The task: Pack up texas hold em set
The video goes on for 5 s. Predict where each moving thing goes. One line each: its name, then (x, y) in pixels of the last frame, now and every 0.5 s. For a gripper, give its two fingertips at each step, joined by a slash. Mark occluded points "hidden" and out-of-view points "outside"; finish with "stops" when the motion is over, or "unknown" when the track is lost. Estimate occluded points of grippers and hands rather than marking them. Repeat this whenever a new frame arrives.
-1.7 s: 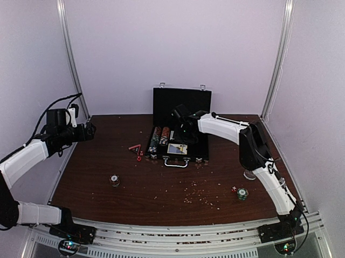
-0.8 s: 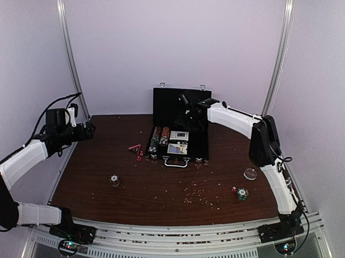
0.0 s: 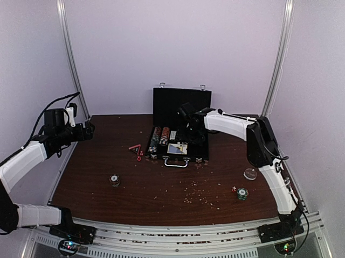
robot's right gripper: (180, 139)/(196, 143) (178, 141)/(194, 146) (181, 142)/(194, 146) (179, 141)/(194, 146) (184, 135)/(199, 139) (182, 131)/(189, 134) (180, 138)/(185, 140) (179, 141)/(182, 142) (173, 137)/(176, 138) (173, 139)/(176, 140) (178, 141)/(181, 142)

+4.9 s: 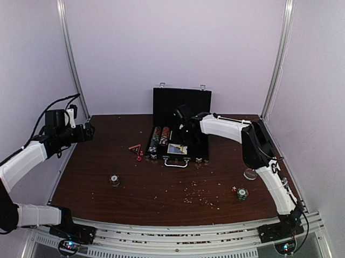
robot's left gripper: (77, 132)/(95, 129) (78, 133)/(95, 131) (78, 134)/(95, 131) (78, 135)/(95, 132) (79, 137)/(96, 134) (79, 139)/(95, 133) (80, 140)/(96, 133) (80, 140)/(97, 133) (82, 138)/(98, 131) (82, 131)/(98, 124) (84, 124)/(100, 119)
robot's right gripper: (176, 141)/(179, 142) (182, 139)/(186, 140) (180, 136)/(193, 140) (192, 144)/(208, 146) (215, 171)/(229, 169) (229, 185)/(240, 182) (228, 187)/(235, 185) (229, 190)/(235, 187) (231, 190)/(234, 189) (220, 183)/(223, 182) (201, 164)/(204, 164)

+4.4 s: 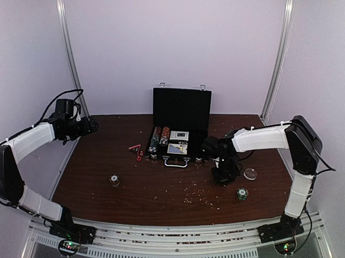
robot's left gripper: (83, 132)/(99, 126) (84, 125)/(100, 119) (81, 121)/(98, 117) (78, 126)/(95, 123) (78, 125)/(95, 123) (79, 126)/(96, 123) (79, 127)/(96, 124) (79, 127)/(96, 124) (82, 128)/(98, 124) (82, 128)/(98, 124) (84, 129)/(100, 126)
robot's right gripper: (222, 185)/(225, 184) (203, 167)/(206, 167) (184, 155)/(187, 155) (178, 148)/(180, 149) (175, 134)/(178, 135) (177, 140)/(179, 141) (178, 141)/(181, 142) (175, 138)/(182, 142) (175, 139)/(180, 141) (176, 140)/(180, 142) (173, 136)/(183, 141)

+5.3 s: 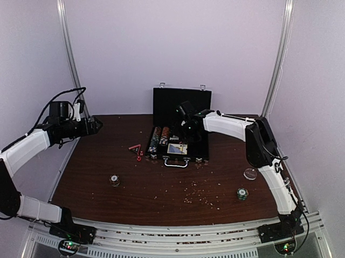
robot's right gripper: (171, 135)/(184, 141) (173, 136)/(184, 140) (172, 135)/(181, 139) (168, 134)/(177, 138) (164, 138)/(173, 142) (167, 137)/(176, 142) (166, 122)/(177, 128) (178, 131)/(192, 136) (178, 138)/(194, 142) (178, 141)/(194, 145) (179, 142)/(194, 146)

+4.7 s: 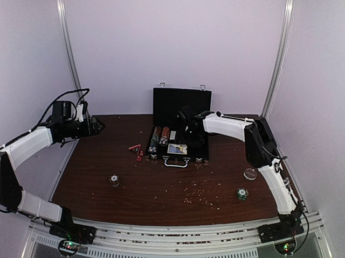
robot's right gripper: (179, 142)/(194, 146) (180, 141)/(194, 146) (180, 140)/(194, 145) (178, 141)/(193, 145) (179, 142)/(194, 146) (179, 141)/(194, 144) (180, 137)/(192, 140) (174, 139)/(177, 140) (176, 142)/(178, 142) (177, 141)/(179, 142) (173, 138)/(178, 140)

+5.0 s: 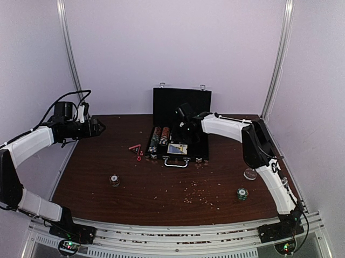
robot's left gripper: (92, 131)/(105, 128) (92, 131)/(105, 128) (109, 130)/(121, 128) (150, 131)/(161, 128) (170, 135)/(178, 132) (169, 141)/(177, 139) (171, 141)/(178, 139) (171, 142)/(177, 141) (172, 143)/(179, 141) (176, 143)/(183, 141) (174, 142)/(185, 140)
robot's right gripper: (173, 138)/(178, 140) (179, 130)/(193, 134) (188, 139)/(202, 144) (207, 129)/(221, 135) (207, 132)/(220, 137) (208, 129)/(222, 133) (209, 133)/(222, 136) (210, 133)/(223, 136) (210, 135)/(223, 138) (210, 135)/(223, 138) (211, 138)/(224, 141)

